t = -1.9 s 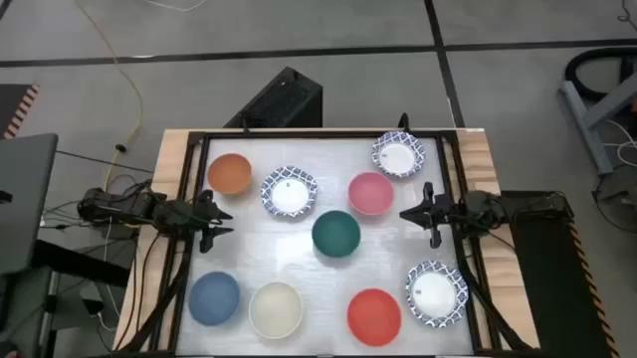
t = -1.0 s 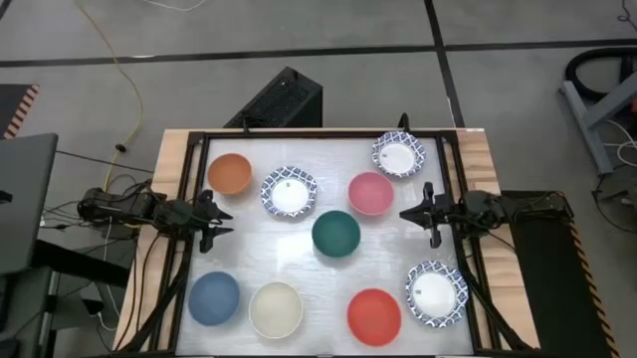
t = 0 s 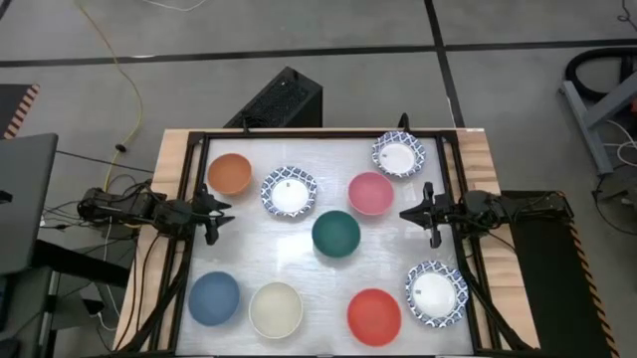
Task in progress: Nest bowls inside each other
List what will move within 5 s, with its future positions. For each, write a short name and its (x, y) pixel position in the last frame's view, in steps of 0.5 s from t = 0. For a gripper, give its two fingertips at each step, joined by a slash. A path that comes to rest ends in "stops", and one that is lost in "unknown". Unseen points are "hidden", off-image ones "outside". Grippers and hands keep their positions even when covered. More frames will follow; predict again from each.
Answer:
robot's left gripper: (232, 207)/(235, 217) (232, 207)/(235, 217) (229, 190)/(235, 197) (226, 181)/(231, 182) (226, 180)/(230, 179) (227, 183)/(231, 182) (227, 170)/(225, 173) (231, 162)/(226, 169) (219, 149)/(226, 158) (214, 155)/(221, 164) (235, 168)/(242, 181)
robot's right gripper: (399, 217)/(399, 214) (399, 217)/(399, 214) (400, 216)/(399, 213) (405, 196)/(404, 194) (418, 185)/(417, 183) (415, 188)/(413, 186) (418, 178)/(417, 176) (422, 159)/(424, 151) (403, 159)/(412, 154) (388, 179)/(396, 174) (405, 200)/(411, 192)

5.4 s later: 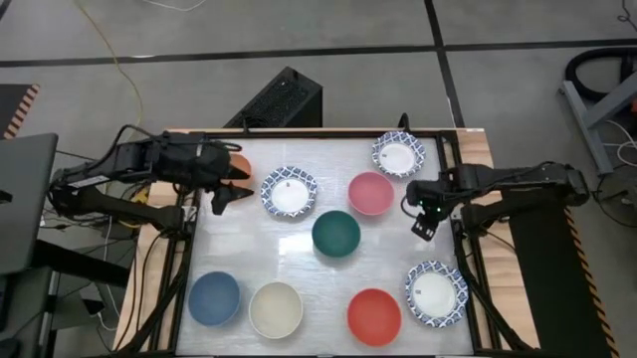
robot's left gripper: (252, 178)/(255, 192) (291, 190)/(292, 206) (326, 202)/(325, 217) (343, 168)/(344, 185) (317, 163)/(314, 177) (278, 146)/(274, 162) (263, 139)/(260, 156) (263, 137)/(260, 153) (261, 138)/(259, 154) stops
robot's right gripper: (420, 227)/(425, 219) (423, 245)/(428, 237) (432, 244)/(439, 237) (420, 223)/(428, 218) (406, 195)/(411, 186) (398, 184)/(399, 174) (400, 184)/(401, 174) (398, 183)/(398, 174) (400, 182)/(400, 177) (399, 170)/(399, 170) (412, 160)/(419, 161)

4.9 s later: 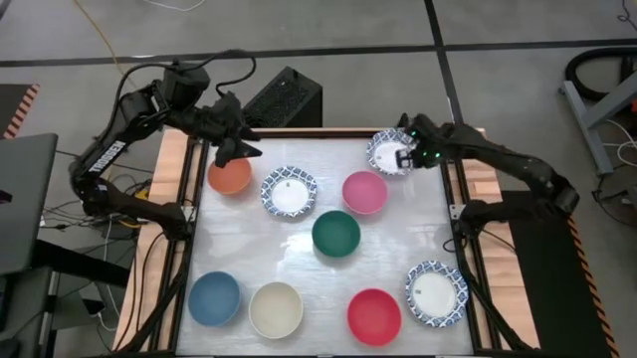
blue patterned paper bowl: (392, 152) (392, 152) (392, 153) (391, 155) (390, 133) (369, 130) (344, 134) (320, 137) (318, 131) (316, 139) (313, 145)
robot's left gripper: (260, 139)/(262, 151) (263, 152)/(267, 162) (263, 153)/(267, 162) (263, 150)/(267, 161) (277, 152)/(282, 159) (298, 141)/(303, 144) (299, 144)/(305, 149) (295, 150)/(303, 155) (287, 142)/(296, 146) (290, 145)/(298, 148) (287, 151)/(287, 151)
robot's right gripper: (412, 162)/(415, 162) (408, 156)/(425, 160) (402, 162)/(418, 165) (407, 165)/(407, 166) (407, 143)/(407, 143) (386, 137)/(386, 137) (351, 144)/(351, 144) (331, 145)/(331, 145) (338, 140)/(338, 140) (335, 146)/(335, 146) (335, 146)/(337, 146)

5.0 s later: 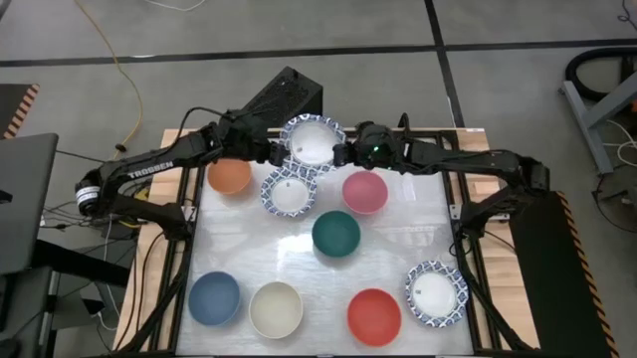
blue patterned paper bowl: (313, 145) (299, 161) (289, 178) (286, 185) (289, 187) (290, 191) stops
robot's left gripper: (287, 151)/(287, 151) (281, 152)/(281, 152) (269, 174)/(269, 174) (265, 184)/(265, 184) (269, 183)/(270, 183) (267, 179)/(274, 182) (266, 175)/(272, 180) (275, 161)/(280, 167) (278, 167)/(282, 175) stops
robot's right gripper: (335, 146)/(337, 146) (345, 147)/(350, 146) (356, 149)/(364, 146) (354, 154)/(361, 151) (354, 154)/(361, 152) (354, 156)/(362, 152) (355, 159)/(362, 155) (418, 222)/(425, 213) (428, 263)/(433, 250) (432, 270)/(437, 256) (433, 270)/(436, 262)

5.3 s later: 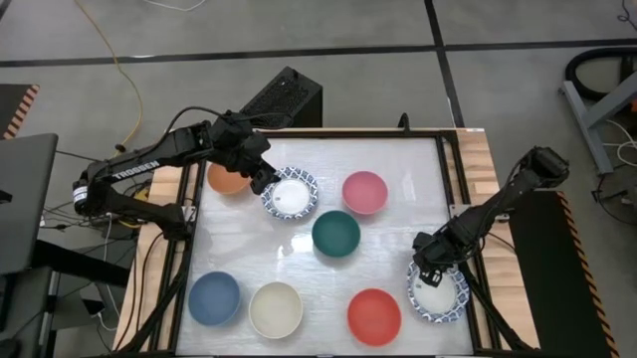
blue patterned paper bowl: (438, 288) (404, 264) (373, 207) (342, 173) (323, 164) (317, 161) (313, 159) (310, 161) (298, 165) (291, 176) (292, 192)
robot's left gripper: (276, 171)/(281, 178) (276, 170)/(282, 176) (282, 163)/(288, 168) (288, 154)/(293, 160) (286, 149)/(294, 158) (288, 150)/(297, 159) (291, 152)/(296, 156) (294, 155)/(294, 156) (278, 160)/(279, 160) (276, 169)/(276, 169) (276, 177)/(276, 177)
robot's right gripper: (435, 268)/(435, 267) (422, 251)/(422, 251) (405, 197)/(405, 197) (361, 164)/(361, 164) (345, 157)/(345, 157) (338, 149)/(338, 149) (338, 150)/(340, 150) (334, 152)/(343, 147) (336, 138)/(349, 132) (337, 141)/(350, 135) (338, 149)/(350, 142)

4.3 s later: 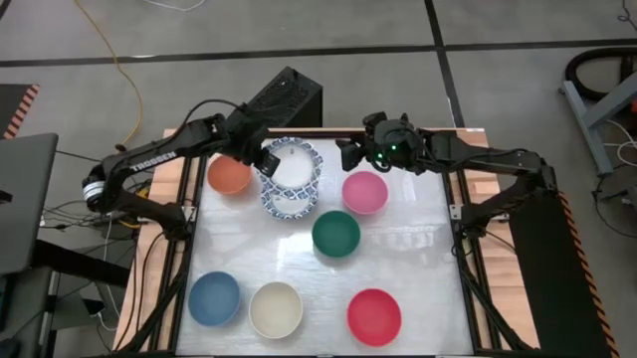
blue patterned paper bowl: (291, 168) (291, 188) stops
robot's left gripper: (272, 160)/(272, 160) (276, 179)/(276, 179) (277, 177)/(278, 178) (274, 172)/(281, 180) (270, 163)/(278, 173) (233, 149)/(240, 162) (225, 177)/(232, 189) (228, 182)/(235, 193) (229, 191)/(235, 200) (235, 194)/(235, 194) (243, 187)/(243, 187)
robot's right gripper: (337, 141)/(350, 135) (337, 146)/(350, 140) (339, 150)/(351, 143) (339, 150)/(351, 142) (339, 150)/(351, 142) (341, 149)/(353, 140) (343, 145)/(355, 136) (343, 144)/(355, 136) (343, 145)/(355, 136) (345, 147)/(357, 138) (354, 138)/(367, 130)

